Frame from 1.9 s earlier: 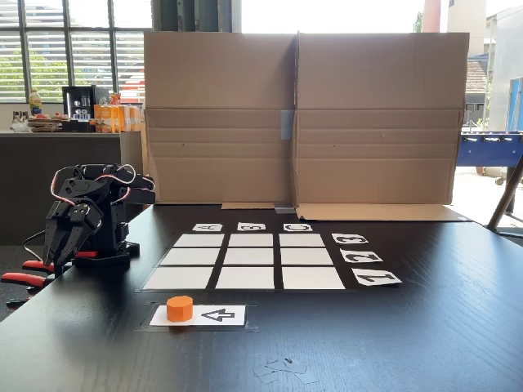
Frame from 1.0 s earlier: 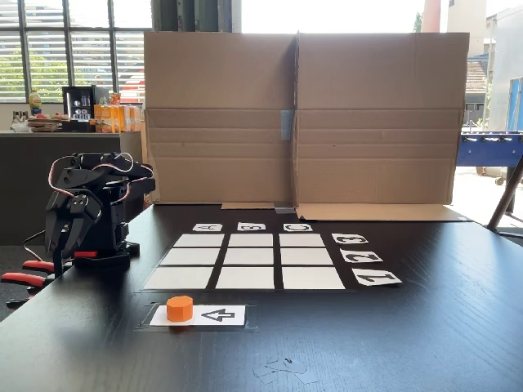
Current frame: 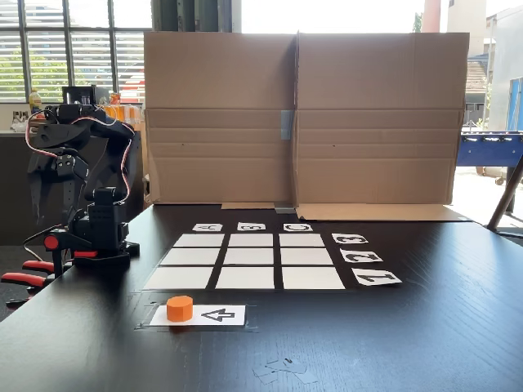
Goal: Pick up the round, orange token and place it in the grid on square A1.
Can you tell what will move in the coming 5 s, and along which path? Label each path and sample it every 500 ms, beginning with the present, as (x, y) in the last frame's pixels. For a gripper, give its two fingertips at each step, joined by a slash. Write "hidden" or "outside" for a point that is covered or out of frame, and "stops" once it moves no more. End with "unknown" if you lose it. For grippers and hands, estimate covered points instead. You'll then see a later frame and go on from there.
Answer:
black robot gripper: (38, 224)/(65, 228) (60, 232)/(97, 236) (105, 257)/(146, 250) (129, 280)/(170, 274) (146, 293)/(187, 286) (155, 302)/(197, 293) (159, 309)/(203, 298) (163, 315)/(207, 304) (164, 318)/(203, 310) (165, 318)/(196, 314) (165, 316)/(194, 311)

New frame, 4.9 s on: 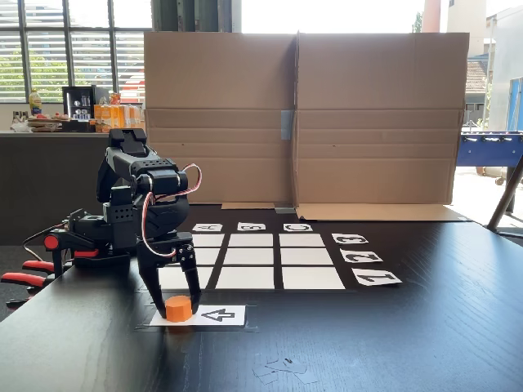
orange token: (178, 309) (177, 295) (170, 250) (160, 206) (160, 218) (164, 237) (167, 255) (171, 268) (173, 271) stops
black robot gripper: (165, 318)/(194, 314) (164, 305)/(193, 299) (156, 261)/(186, 255) (147, 217)/(177, 212) (148, 228)/(174, 224) (152, 246)/(177, 241) (155, 264)/(179, 259) (161, 277)/(184, 271) (163, 280)/(189, 272) (162, 279)/(197, 266) (146, 259)/(196, 240)

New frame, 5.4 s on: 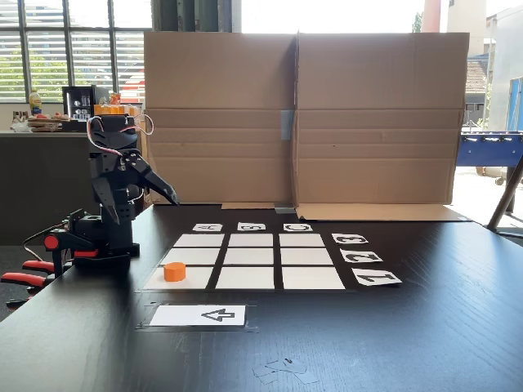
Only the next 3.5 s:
black robot gripper: (118, 225)/(178, 205) (67, 202)/(113, 198) (49, 216)/(51, 216) (53, 256)/(56, 257) (54, 277)/(57, 278) (52, 276)/(55, 277) stops

